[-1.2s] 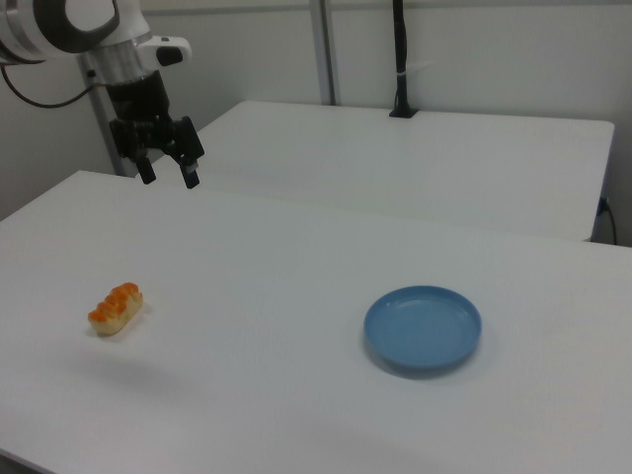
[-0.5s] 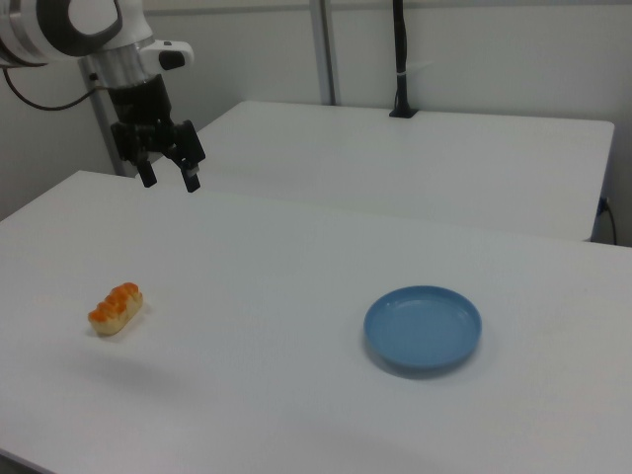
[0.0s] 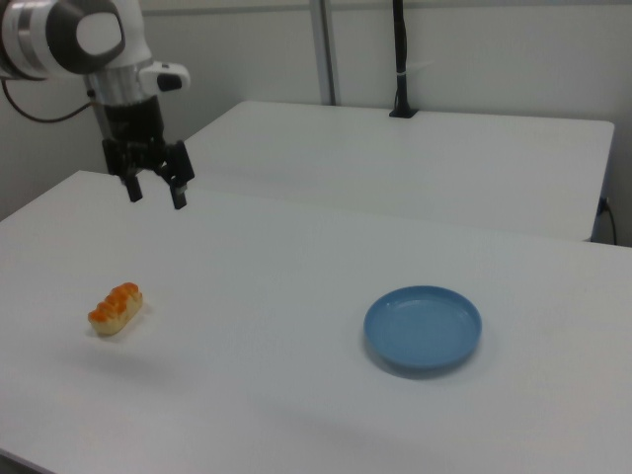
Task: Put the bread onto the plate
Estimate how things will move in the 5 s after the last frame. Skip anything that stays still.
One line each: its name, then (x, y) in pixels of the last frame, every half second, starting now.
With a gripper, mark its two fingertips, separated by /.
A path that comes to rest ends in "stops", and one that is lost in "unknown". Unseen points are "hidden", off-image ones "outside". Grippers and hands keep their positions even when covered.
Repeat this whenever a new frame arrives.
orange-topped bread: (117, 308) (117, 308) (117, 308) (119, 306) (138, 301) (238, 306) (338, 311) (412, 316) (418, 318) stops
gripper: (182, 207)/(141, 201) (146, 250)/(109, 245) (132, 298)/(98, 291) (131, 315)/(101, 308) (143, 300)/(132, 298) (254, 271)/(245, 269) (368, 299)/(361, 299) (420, 322)/(412, 322) (433, 322)/(404, 322) (440, 281)/(391, 283) (328, 213)/(286, 209)

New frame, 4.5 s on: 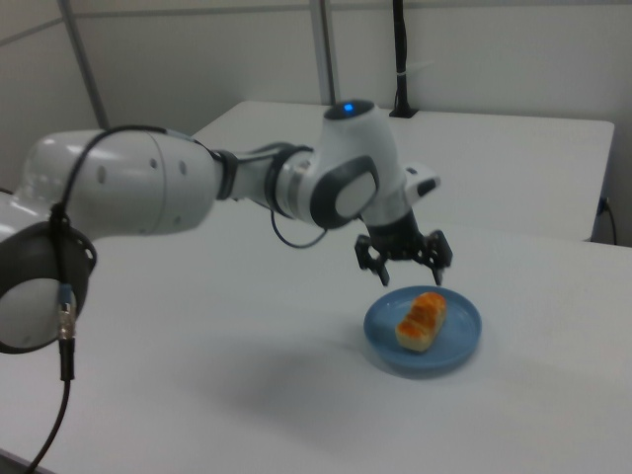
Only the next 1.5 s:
gripper: (441, 283)/(392, 285) (332, 214)/(290, 211) (223, 181)/(186, 176) (223, 185)/(187, 180)

